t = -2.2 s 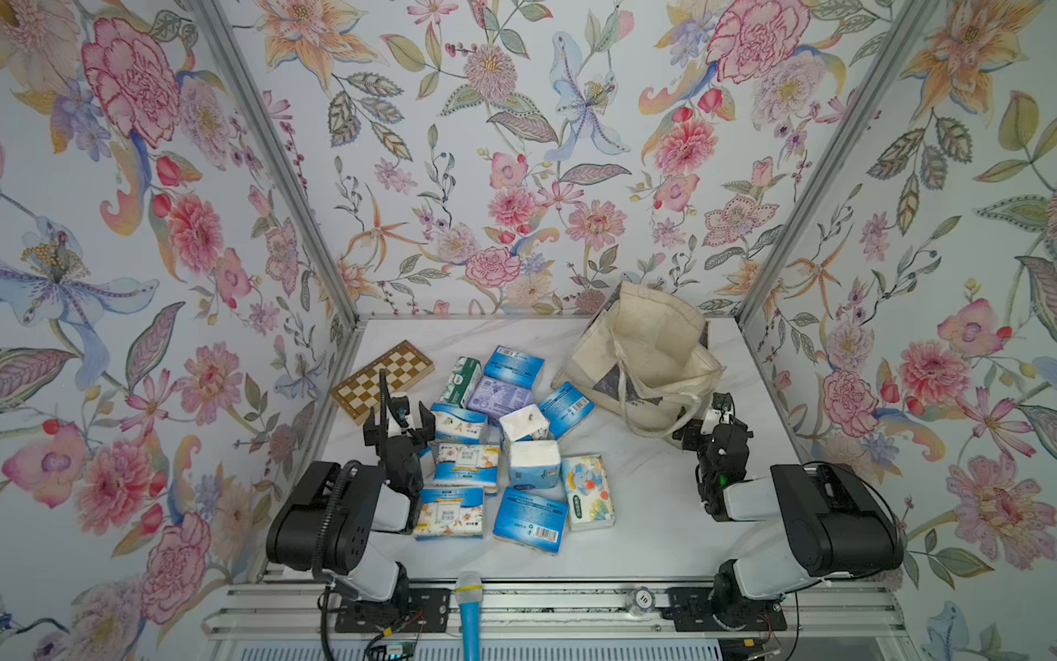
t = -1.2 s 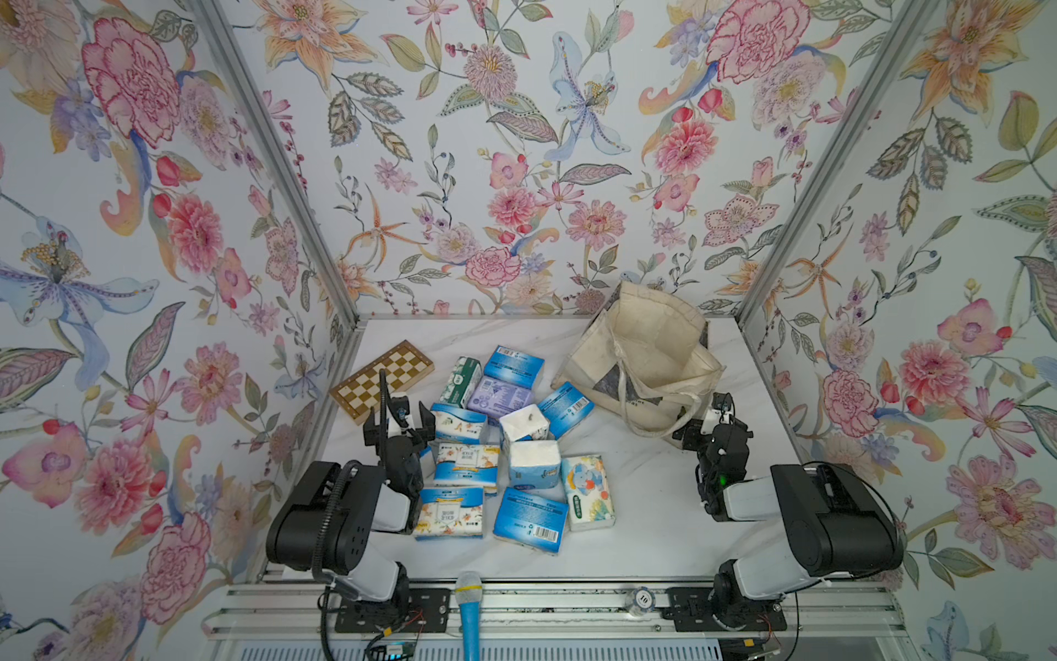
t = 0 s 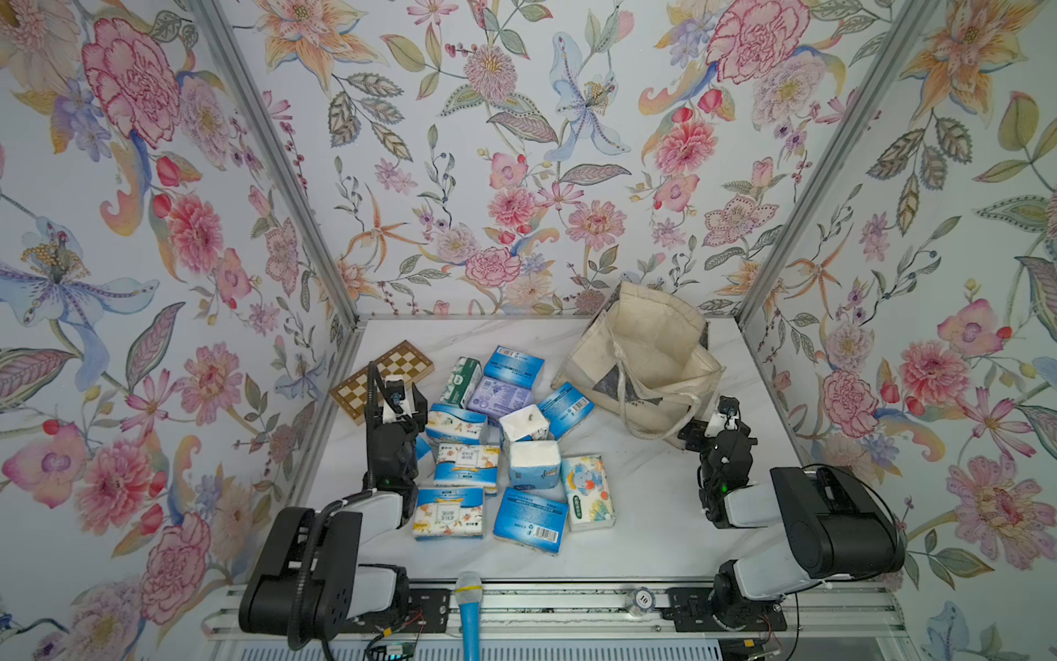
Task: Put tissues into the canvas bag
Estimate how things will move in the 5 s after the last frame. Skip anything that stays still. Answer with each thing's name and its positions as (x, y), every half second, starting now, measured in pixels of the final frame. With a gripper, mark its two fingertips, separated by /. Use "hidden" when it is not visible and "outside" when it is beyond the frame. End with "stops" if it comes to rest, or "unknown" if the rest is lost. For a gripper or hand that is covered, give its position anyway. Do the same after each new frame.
colourful patterned tissue pack: (588, 491) (588, 491) (588, 491) (588, 491) (588, 491) (588, 491) (588, 491) (587, 488) (588, 450) (626, 350) (662, 324)
robot's left gripper: (378, 388)/(413, 385) (377, 371)/(415, 365) (390, 349)/(427, 345) (410, 325)/(447, 324) (437, 331)/(473, 334) (451, 338)/(487, 341) (457, 341)/(492, 345) (462, 339)/(497, 343) (465, 332)/(500, 336) (499, 271)/(531, 277) (563, 267)/(595, 277)
robot's right gripper: (690, 404)/(728, 411) (693, 405)/(732, 412) (745, 380)/(791, 395) (634, 375)/(668, 364) (572, 495)/(607, 477) (569, 492)/(609, 483) (561, 497)/(599, 487) (567, 491)/(601, 483) (564, 465)/(590, 457) (628, 330)/(660, 325) (646, 328)/(678, 328)

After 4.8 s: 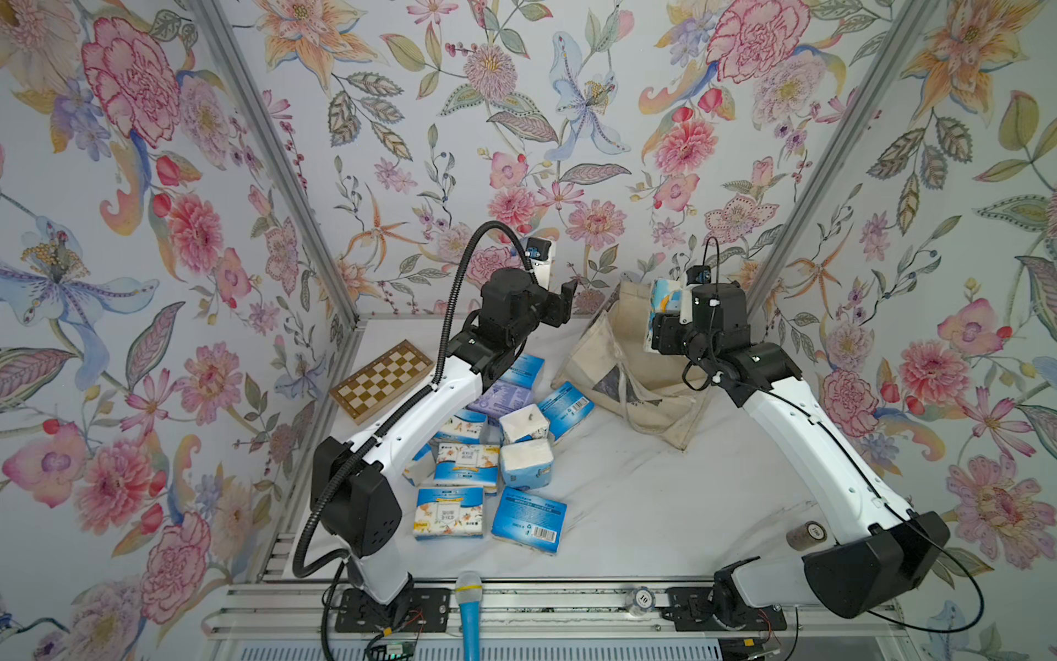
beige canvas bag: (644, 364) (644, 364) (644, 365) (644, 365) (644, 365) (647, 383) (651, 400) (646, 407) stops
colourful patterned tissue pack: (669, 316) (651, 337) (637, 388) (637, 388) (637, 388) (637, 402) (636, 416) (628, 430) stops
robot's left gripper: (545, 273)/(577, 283) (579, 257)/(610, 269) (581, 283)/(609, 296) (586, 287)/(611, 300) (576, 295)/(601, 310) (545, 329)/(572, 345) (536, 340)/(564, 357) (536, 343)/(564, 360) (562, 342)/(588, 359) (580, 361)/(606, 379) (591, 370)/(606, 381)
robot's right gripper: (654, 320)/(687, 320) (637, 338)/(670, 337) (639, 335)/(674, 335) (682, 329)/(717, 331) (693, 344)/(725, 347) (707, 357)/(707, 357) (686, 399)/(686, 399) (641, 430)/(641, 430) stops

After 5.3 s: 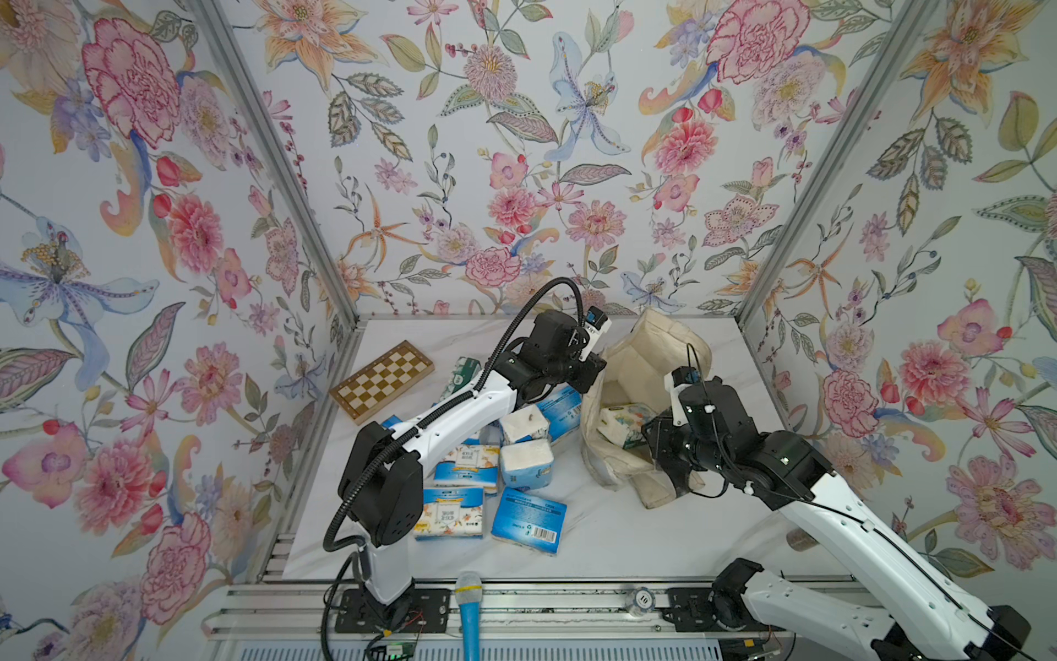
robot's left gripper: (600, 361)/(607, 366) (605, 351)/(605, 352) (597, 345)/(598, 345) (597, 342)/(598, 343) (598, 337)/(598, 337) (600, 331)/(600, 332) (590, 320)/(602, 328) (540, 357)/(562, 371) (518, 406)/(541, 422) (514, 434)/(538, 455) (513, 439)/(538, 463)
robot's right gripper: (642, 428)/(652, 428) (713, 393)/(734, 398) (745, 361)/(762, 371) (720, 353)/(731, 362) (713, 359)/(715, 361) (715, 374)/(715, 374) (710, 396)/(710, 396) (710, 392)/(710, 392) (703, 391)/(704, 391) stops

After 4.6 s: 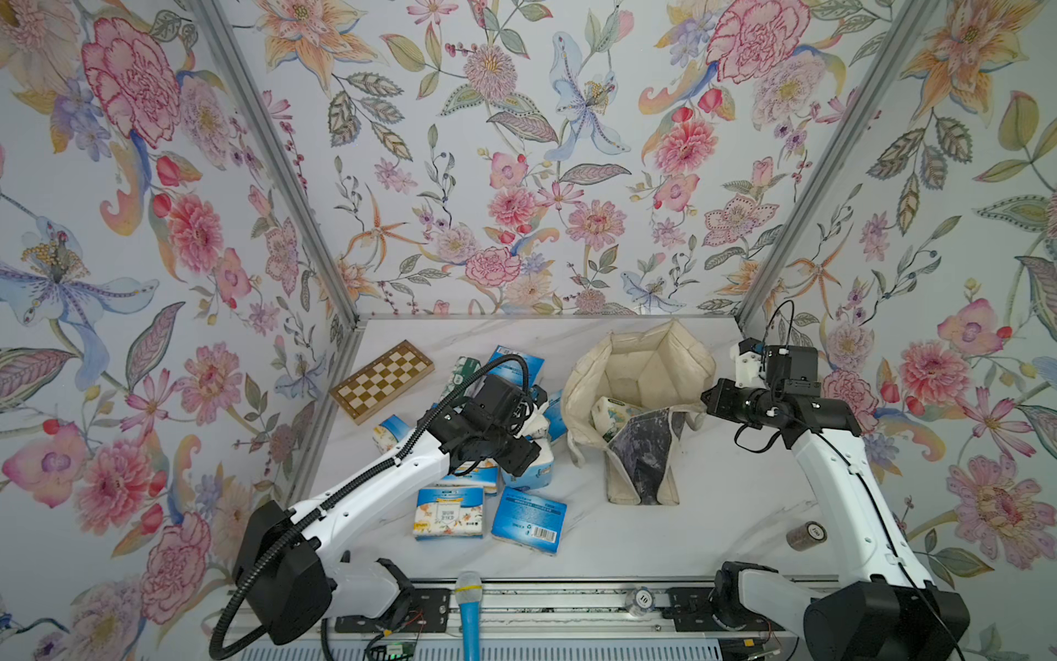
white and light blue tissue pack: (527, 463) (528, 464) (528, 464) (528, 464) (537, 429) (576, 357) (622, 336) (627, 373) (627, 402) (638, 399) (650, 396)
robot's left gripper: (513, 435)/(537, 458) (514, 441)/(538, 465) (518, 450)/(541, 476) (521, 458)/(538, 478) (527, 434)/(538, 447) (553, 346)/(567, 362) (624, 319)/(636, 333) (624, 349)/(640, 366) (624, 359)/(642, 379) (576, 331)/(598, 355) (519, 382)/(545, 407)

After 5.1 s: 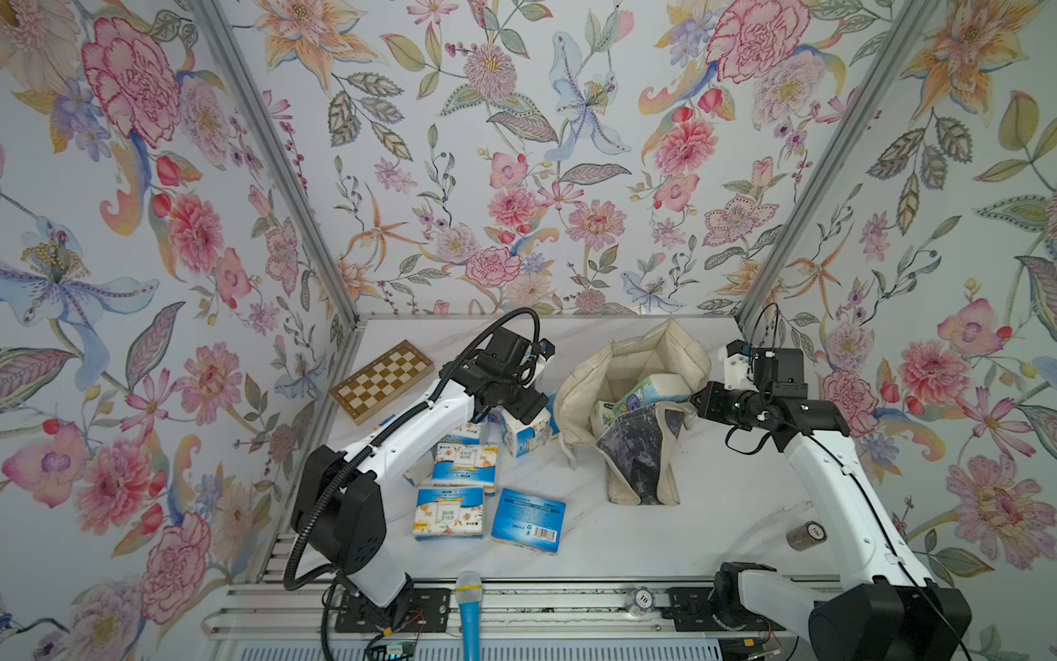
white, blue and orange tissue pack: (525, 428) (525, 428) (525, 428) (526, 429) (532, 379) (567, 346) (613, 356) (620, 382) (616, 399) stops
robot's left gripper: (517, 382)/(543, 407) (515, 391)/(543, 421) (514, 399)/(541, 428) (516, 417)/(533, 436) (516, 383)/(532, 399) (553, 307)/(574, 330) (625, 336)/(640, 355) (645, 340)/(661, 360) (640, 349)/(658, 373) (570, 339)/(586, 354) (567, 351)/(588, 371)

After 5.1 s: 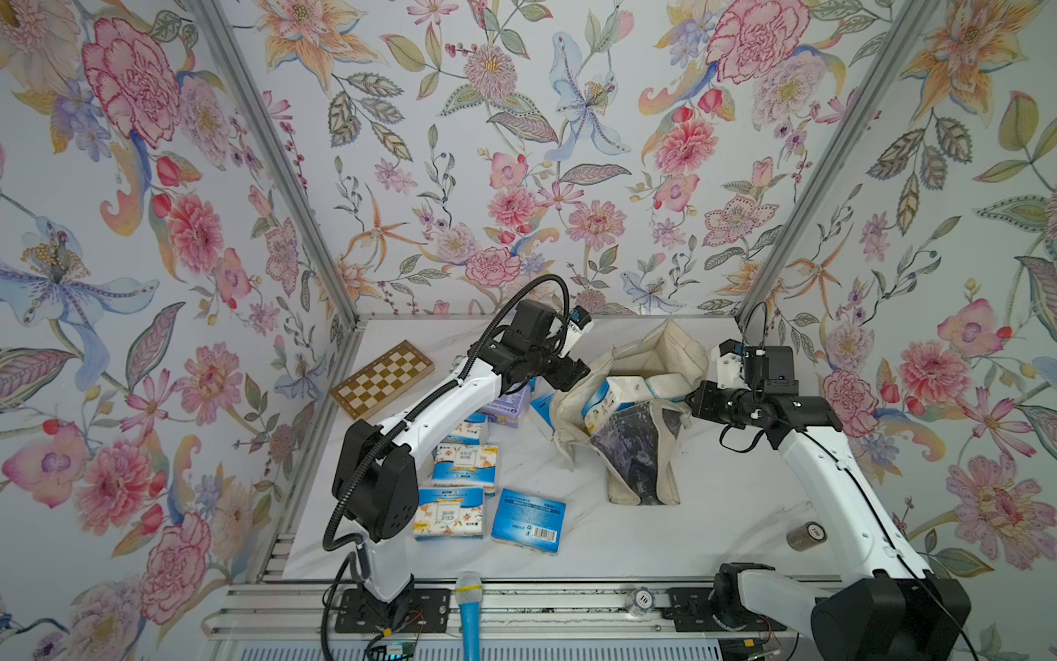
beige canvas bag: (633, 410) (633, 410) (633, 408) (643, 392) (654, 377) (651, 372) (647, 399) (650, 405) (656, 405) (664, 407) (666, 407)
white and light blue tissue pack: (657, 395) (657, 395) (657, 393) (660, 390) (662, 387) (670, 382) (666, 393) (671, 396) (679, 398) hidden (685, 402)
white, blue and orange tissue pack: (616, 402) (616, 402) (619, 400) (632, 405) (645, 410) (656, 407) hidden hidden hidden hidden hidden
robot's left gripper: (567, 352)/(588, 371) (567, 362)/(587, 380) (581, 366)/(586, 369) (604, 334)/(607, 336) (599, 308)/(603, 310) (624, 303)/(629, 306) (598, 348)/(603, 350) (593, 334)/(599, 336) (598, 329)/(604, 331) (599, 324)/(606, 326) (537, 335)/(554, 338)
robot's right gripper: (685, 395)/(688, 396) (685, 395)/(688, 396) (688, 393)/(688, 393) (695, 370)/(695, 370) (723, 372)/(723, 372) (720, 355)/(720, 355) (705, 381)/(705, 381) (711, 386)/(717, 386) (705, 360)/(724, 355) (560, 435)/(574, 410) (523, 529)/(536, 486)

